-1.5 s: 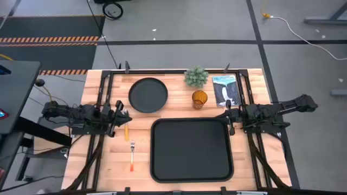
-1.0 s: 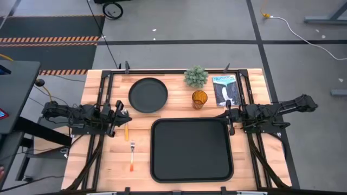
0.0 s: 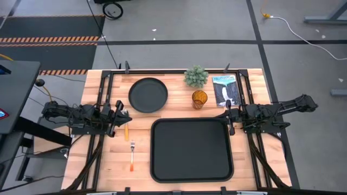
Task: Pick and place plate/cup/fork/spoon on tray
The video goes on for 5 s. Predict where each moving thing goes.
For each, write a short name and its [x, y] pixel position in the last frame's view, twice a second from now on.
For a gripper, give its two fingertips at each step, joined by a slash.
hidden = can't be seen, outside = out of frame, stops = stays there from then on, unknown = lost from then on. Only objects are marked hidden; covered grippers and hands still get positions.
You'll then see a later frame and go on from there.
robot's left gripper: [132, 119]/[132, 119] [132, 119]/[132, 119] [129, 116]/[129, 116] [127, 106]/[127, 106] [135, 104]/[135, 104] [146, 105]/[146, 105] [162, 104]/[162, 104] [177, 103]/[179, 107] [189, 96]/[193, 100] [190, 92]/[194, 95] [193, 90]/[197, 93]
robot's right gripper: [213, 119]/[213, 118] [213, 119]/[213, 118] [213, 119]/[213, 118] [214, 114]/[214, 114] [222, 100]/[222, 100] [225, 96]/[225, 96] [217, 100]/[217, 100] [218, 96]/[218, 96] stops

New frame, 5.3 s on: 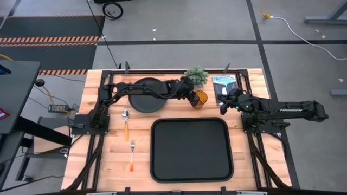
amber cup: [200, 100] [200, 100] [198, 100] [198, 100] [197, 102] [202, 103] [204, 117] [206, 129] [206, 128] [205, 128] [210, 128]
robot's left gripper: [192, 90]/[196, 94] [189, 92]/[193, 96] [190, 95]/[194, 98] [191, 95]/[194, 98] [193, 96]/[193, 96] [199, 97]/[199, 97] [205, 117]/[206, 117] [204, 120]/[204, 120] [206, 116]/[208, 120] [193, 128]/[193, 133] [198, 129]/[199, 133]

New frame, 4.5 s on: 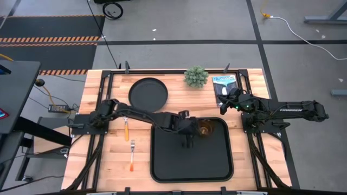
amber cup: [205, 128] [210, 128] [214, 128] [218, 127] stops
robot's left gripper: [193, 128]/[193, 133] [198, 129]/[199, 133] [204, 129]/[205, 134] [208, 127]/[209, 131] [199, 119]/[200, 123] [192, 100]/[192, 105] [191, 102]/[191, 106] [181, 111]/[181, 114] [170, 113]/[170, 115] [157, 108]/[157, 110] [144, 103]/[144, 105]
robot's right gripper: [216, 96]/[216, 96] [216, 96]/[216, 96] [215, 96]/[215, 96] [215, 97]/[215, 96] [213, 94]/[213, 94] [217, 79]/[218, 79] [210, 77]/[210, 77] [196, 79]/[196, 78] [182, 84]/[182, 84] [173, 83]/[173, 83] [167, 83]/[167, 83]

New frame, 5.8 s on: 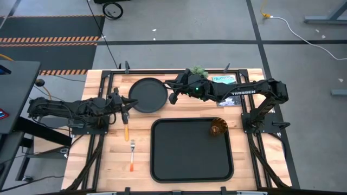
black round plate: [148, 95] [148, 95] [148, 95] [148, 95] [148, 95] [148, 95] [148, 95] [148, 96] [149, 98] [152, 99] [159, 108]
robot's left gripper: [138, 100]/[138, 102] [139, 95]/[140, 96] [136, 87]/[138, 88] [129, 87]/[133, 88] [128, 86]/[133, 87] [128, 91]/[133, 92] [128, 93]/[131, 93] [130, 93]/[130, 93] [132, 92]/[132, 92] [136, 89]/[136, 89] [144, 92]/[144, 92]
robot's right gripper: [166, 81]/[166, 81] [165, 82]/[165, 82] [168, 89]/[168, 89] [169, 100]/[169, 100] [167, 110]/[167, 110] [167, 113]/[167, 113] [166, 113]/[166, 112] [166, 113]/[166, 113] [166, 113]/[166, 113] [169, 114]/[169, 113] [176, 108]/[176, 108]

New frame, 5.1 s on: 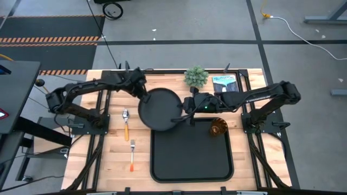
black round plate: [160, 109] [168, 124] [177, 139] [188, 149] [195, 154] [199, 154] [200, 154] [200, 154] [202, 155] stops
robot's left gripper: [146, 95]/[146, 95] [154, 108]/[154, 108] [164, 123]/[164, 124] [175, 131]/[175, 131] [182, 135]/[182, 135] [186, 136]/[186, 136] [183, 134]/[185, 138] [174, 147]/[174, 152] [180, 152]/[181, 157] [171, 148]/[171, 152] [152, 148]/[153, 151]
robot's right gripper: [177, 107]/[177, 107] [184, 109]/[184, 108] [194, 113]/[194, 113] [196, 115]/[196, 115] stops

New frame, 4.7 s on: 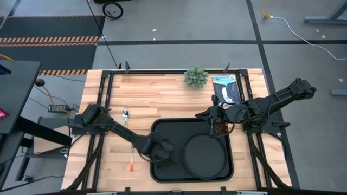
orange-handled fork: [132, 156] hidden [132, 156] [132, 156] [132, 156] [133, 156] [133, 155] [134, 155] [145, 153] [158, 151] [171, 151]
robot's left gripper: [162, 149]/[163, 152] [148, 147]/[149, 148] [134, 148]/[134, 149] [130, 149]/[131, 150] [130, 150]/[135, 151] [130, 152]/[135, 153] [132, 153]/[135, 154] [135, 154]/[135, 154] [137, 150]/[137, 150] [159, 147]/[160, 148] [172, 147]/[172, 147]
robot's right gripper: [195, 116]/[195, 116] [192, 118]/[192, 117] [190, 125]/[190, 125] [190, 128]/[190, 128] [191, 130]/[190, 130] [192, 134]/[192, 134] [192, 135]/[192, 135] [192, 135]/[192, 135] [192, 134]/[192, 134] [198, 131]/[198, 131] [204, 132]/[204, 132]

